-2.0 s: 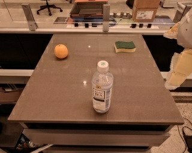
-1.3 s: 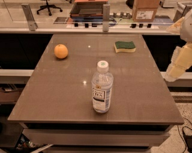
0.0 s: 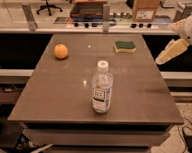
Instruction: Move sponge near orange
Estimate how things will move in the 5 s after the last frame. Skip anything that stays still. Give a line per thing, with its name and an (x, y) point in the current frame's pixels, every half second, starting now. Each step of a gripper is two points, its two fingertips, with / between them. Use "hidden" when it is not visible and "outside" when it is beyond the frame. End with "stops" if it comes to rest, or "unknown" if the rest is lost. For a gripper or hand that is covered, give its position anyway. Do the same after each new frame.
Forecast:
robot gripper with yellow fingers: (158, 62)/(169, 27) (152, 59)/(165, 28) (147, 58)/(160, 29) (141, 56)/(154, 30) (135, 55)/(148, 31) (130, 54)/(143, 33) (127, 55)/(140, 36) (124, 55)/(139, 36) (122, 54)/(137, 36) (121, 55)/(137, 38) (121, 57)/(138, 40)

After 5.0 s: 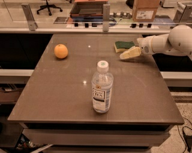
green and yellow sponge: (125, 47) (123, 48) (121, 49) (120, 48) (119, 48) (120, 46) (121, 42) (116, 40) (110, 38) (104, 40) (96, 44)
robot gripper with yellow fingers: (121, 57)/(138, 40) (122, 55)/(133, 42) (122, 53)/(128, 44) (121, 52)/(128, 44) (121, 51)/(127, 43) (121, 49)/(128, 42) (122, 46)/(130, 38) (118, 43)/(125, 35) (112, 41)/(120, 33) (106, 44)/(114, 35) (98, 48)/(106, 38)

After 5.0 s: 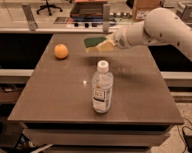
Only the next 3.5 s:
green and yellow sponge: (96, 44) (88, 47) (82, 52) (79, 57) (76, 62) stops
robot gripper with yellow fingers: (98, 48)/(106, 38) (90, 51)/(98, 41) (84, 55)/(92, 45) (82, 60)/(89, 49) (79, 65)/(85, 54) stops

